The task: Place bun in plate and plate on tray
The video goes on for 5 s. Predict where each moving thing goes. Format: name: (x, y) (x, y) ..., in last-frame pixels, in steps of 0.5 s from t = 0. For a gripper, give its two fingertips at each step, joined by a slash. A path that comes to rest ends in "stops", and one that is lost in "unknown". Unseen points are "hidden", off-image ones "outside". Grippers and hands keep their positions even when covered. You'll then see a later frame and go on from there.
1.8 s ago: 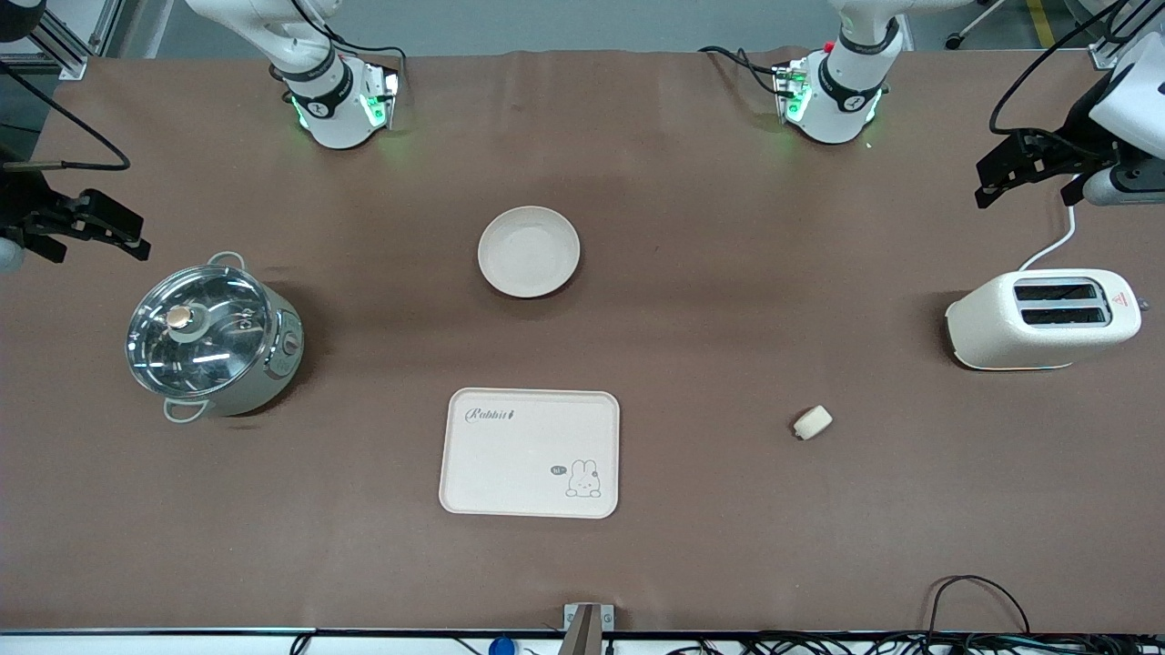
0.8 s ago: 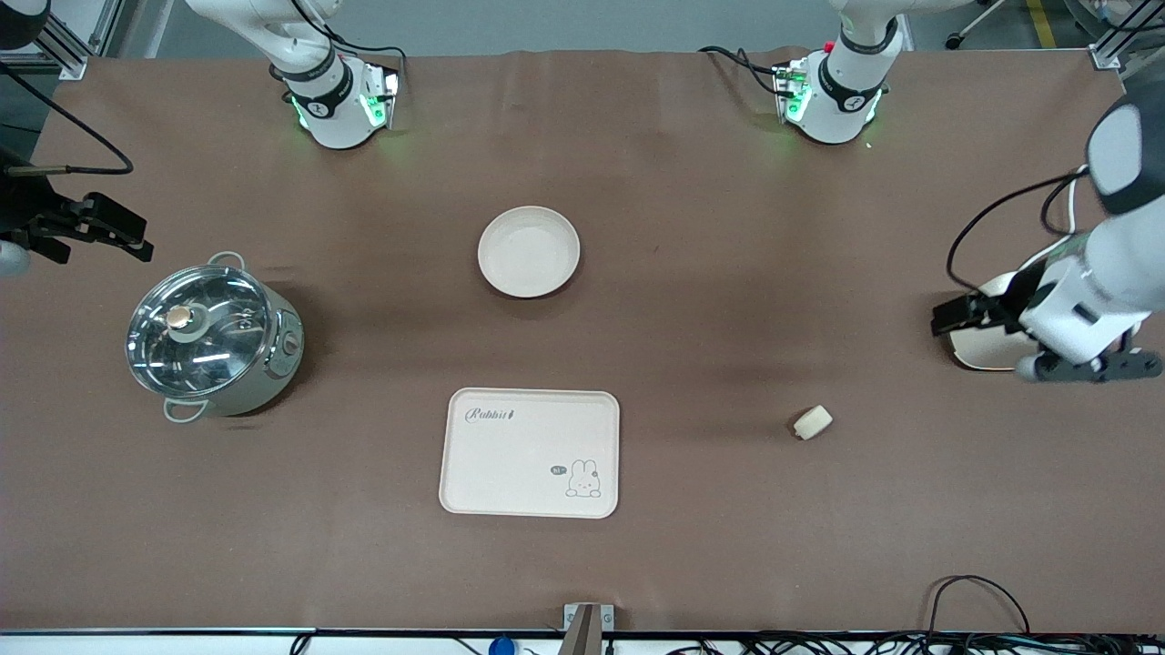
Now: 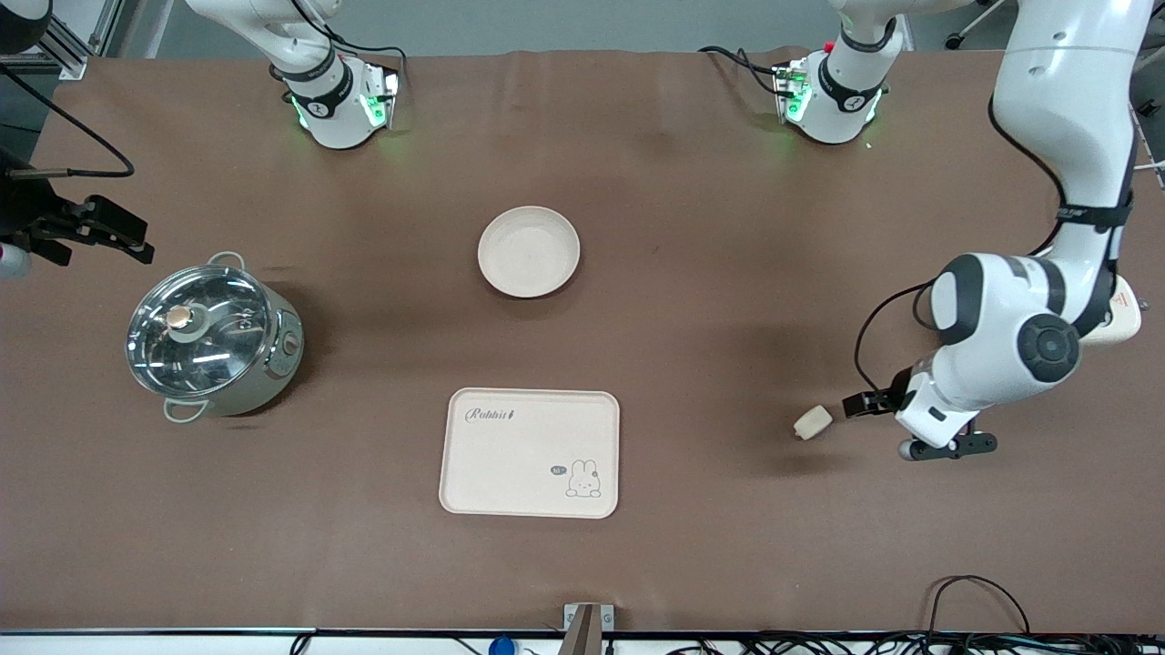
small white bun: (812, 422) (812, 422) (813, 422) (778, 404) (737, 384) hidden hidden (539, 255) stops
robot's left gripper: (851, 412)/(898, 406) (815, 424)/(850, 411) (812, 423)/(825, 417) (798, 414)/(802, 412) (680, 353)/(683, 352) (582, 274)/(585, 273) (539, 250)/(542, 249) (528, 277)/(556, 268) (697, 345)/(755, 325) (883, 348)/(948, 327) (981, 275)/(1062, 265)
robot's right gripper: (71, 258)/(148, 257) (71, 258)/(148, 257) (73, 259)/(148, 257) (70, 259)/(145, 258) (71, 258)/(146, 257) (75, 257)/(147, 256) (221, 274)/(282, 264) (315, 288)/(361, 283) (387, 286)/(432, 278) (439, 265)/(483, 258) (453, 264)/(494, 259)

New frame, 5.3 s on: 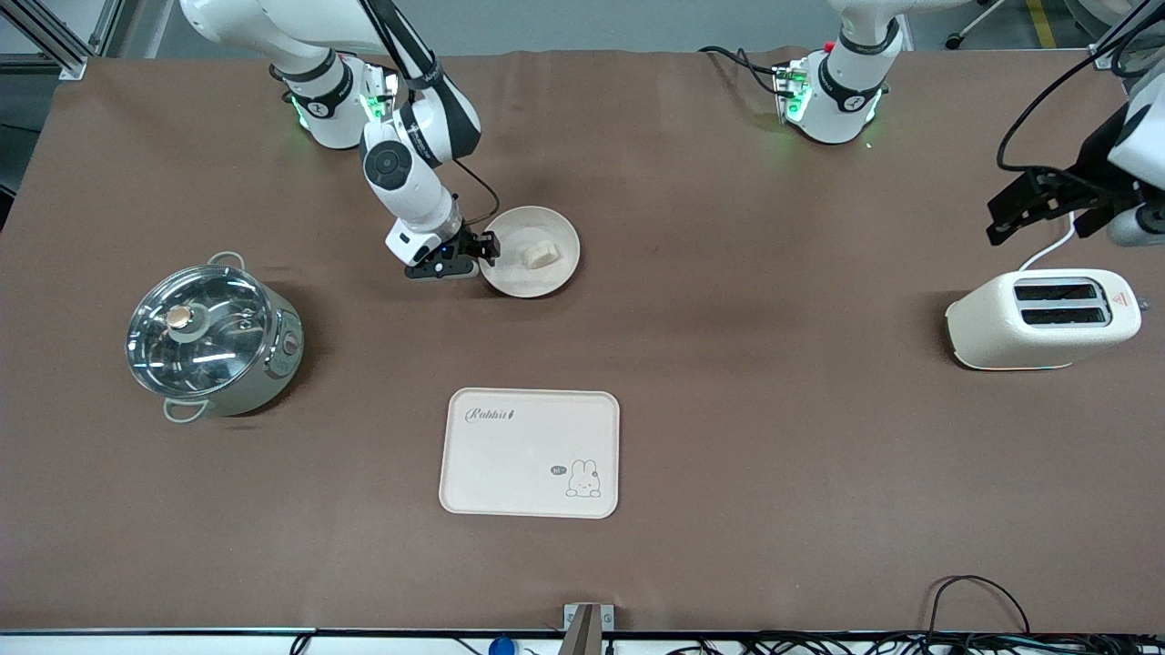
small white bun: (539, 255) (539, 255) (549, 254) (560, 271) (572, 288) (563, 341) (548, 405) (543, 425) (539, 446) (537, 457) (537, 457)
round cream plate: (528, 251) (528, 251) (538, 252) (549, 267) (559, 282) (551, 334) (535, 398) (531, 419) (527, 440) (524, 451) (524, 451)
robot's left gripper: (995, 239)/(1074, 231) (989, 205)/(1066, 200) (967, 210)/(1045, 208) (964, 219)/(1041, 217) stops
robot's right gripper: (456, 266)/(490, 262) (464, 264)/(491, 262) (487, 257)/(495, 256) (499, 257)/(501, 257) (517, 269)/(520, 269) (481, 337)/(483, 336) (480, 398)/(482, 398) (472, 431)/(474, 432) (477, 443)/(479, 443) (471, 445)/(475, 445) (454, 447)/(487, 450)

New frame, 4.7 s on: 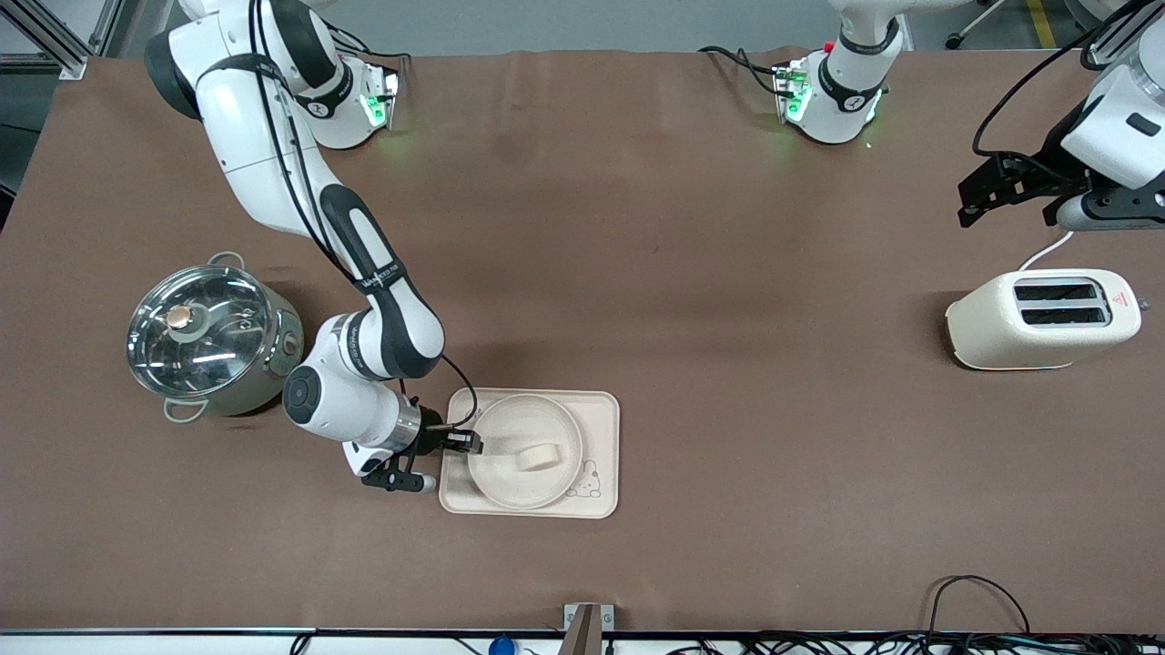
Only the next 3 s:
robot's right gripper: (464, 447)/(479, 449) (454, 445)/(494, 449) (443, 425)/(485, 426) (313, 372)/(365, 370) (167, 303)/(237, 302) (55, 255)/(125, 261) (38, 228)/(108, 234)

